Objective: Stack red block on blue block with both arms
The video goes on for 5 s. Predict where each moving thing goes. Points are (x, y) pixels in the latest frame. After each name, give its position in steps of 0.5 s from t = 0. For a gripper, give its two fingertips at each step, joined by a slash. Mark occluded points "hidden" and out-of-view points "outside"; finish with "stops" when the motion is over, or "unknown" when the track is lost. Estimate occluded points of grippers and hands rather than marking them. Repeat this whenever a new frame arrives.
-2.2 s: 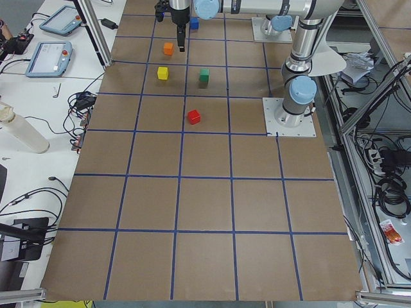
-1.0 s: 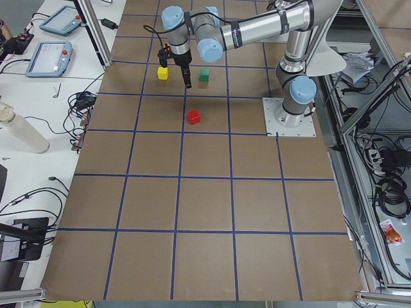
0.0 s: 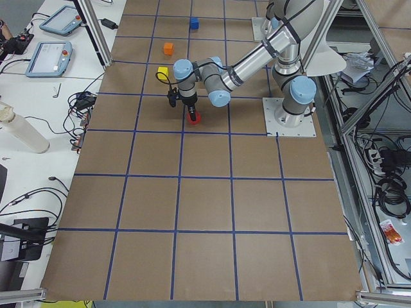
red block: (194, 117) (191, 97) (188, 77) (190, 65) (190, 59) (187, 62) stops
robot's left gripper: (194, 121)/(192, 109) (191, 114)/(190, 106) (186, 82)/(187, 75) (192, 63)/(194, 57) (189, 63)/(191, 57) (183, 63)/(185, 55) (174, 64)/(179, 53) (180, 57)/(183, 44) (181, 50)/(182, 37) (186, 48)/(187, 35) (188, 49)/(189, 36)
robot's right gripper: outside outside outside outside outside outside outside outside (201, 3)/outside (196, 12)/(197, 3) (193, 32)/(194, 23)

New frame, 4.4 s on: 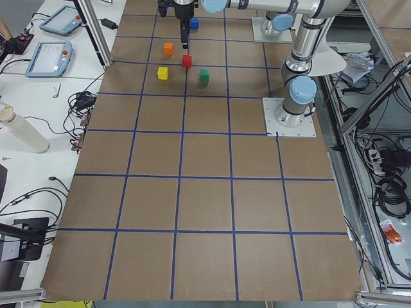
red block: (187, 62) (187, 62) (187, 62) (187, 62) (187, 62) (187, 61) (186, 53) (184, 31) hidden hidden hidden
robot's right gripper: (198, 10)/(199, 1) (193, 29)/(194, 20) (191, 44)/(192, 35) (189, 57)/(191, 48) (190, 65)/(191, 56) (191, 67)/(192, 60) (190, 57)/(191, 51) (189, 32)/(190, 27) (195, 15)/(196, 11) (199, 12)/(199, 8) (198, 16)/(197, 11)

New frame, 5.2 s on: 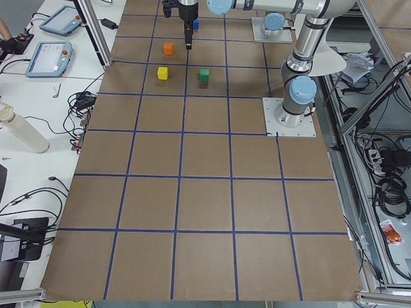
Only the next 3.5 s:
robot's right gripper: (197, 17)/(196, 12) (197, 18)/(195, 14) (197, 20)/(195, 15) (198, 20)/(196, 14) (198, 14)/(197, 7) outside outside outside

